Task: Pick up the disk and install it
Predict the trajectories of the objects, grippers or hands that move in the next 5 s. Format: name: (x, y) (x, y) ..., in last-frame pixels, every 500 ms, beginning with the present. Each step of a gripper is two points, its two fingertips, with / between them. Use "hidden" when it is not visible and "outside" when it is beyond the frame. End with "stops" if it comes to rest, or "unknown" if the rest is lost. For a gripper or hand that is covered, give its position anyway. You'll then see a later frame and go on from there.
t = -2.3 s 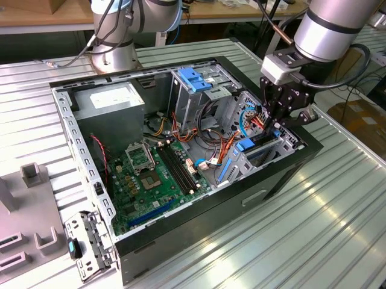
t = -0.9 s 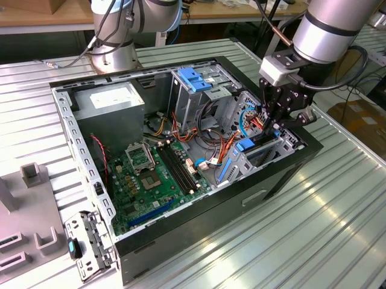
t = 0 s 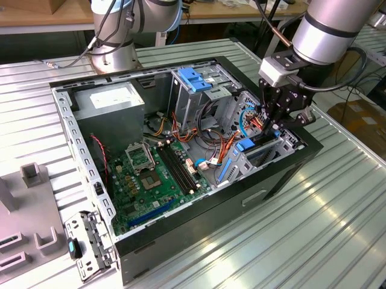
gripper: (267, 128)/(270, 130) (267, 129)/(269, 131) (267, 129)/(269, 131) (266, 126)/(271, 131) (267, 125)/(272, 129) (270, 127)/(270, 127) (270, 127)/(270, 127) (270, 127)/(270, 127) (266, 128)/(266, 129) (269, 122)/(269, 122) (273, 116)/(273, 116)

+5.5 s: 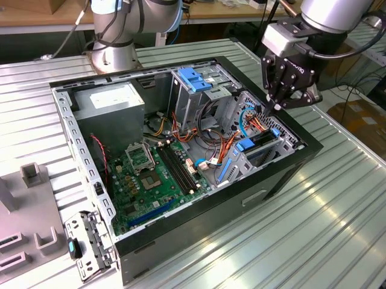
gripper: (270, 112)/(270, 112) (267, 110)/(267, 111) (263, 105)/(264, 105) (263, 104)/(263, 105) (261, 102)/(263, 105) (258, 100)/(263, 104) (256, 98)/(264, 105) (255, 98)/(264, 106) (254, 99)/(264, 107) (251, 98)/(261, 105) (251, 100)/(260, 106)

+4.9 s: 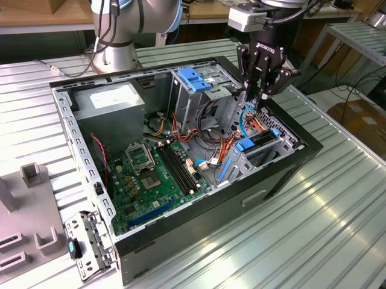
gripper: (251, 99)/(260, 106) (251, 100)/(261, 107) (255, 103)/(266, 109) (256, 104)/(267, 109) (258, 106)/(265, 109) (263, 109)/(263, 109) (263, 110)/(265, 111) (262, 112)/(266, 113) (262, 112)/(266, 114) stops

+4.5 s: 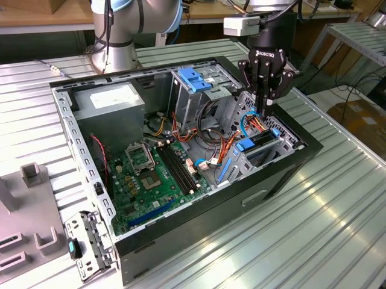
gripper: (261, 111)/(268, 114) (262, 112)/(269, 115) (260, 113)/(266, 116) (260, 114)/(266, 116) (261, 114)/(264, 116) (262, 115)/(264, 116) (259, 115)/(261, 117) (256, 116)/(258, 117) (258, 120)/(260, 122) (259, 124)/(261, 126) (260, 127)/(262, 129)

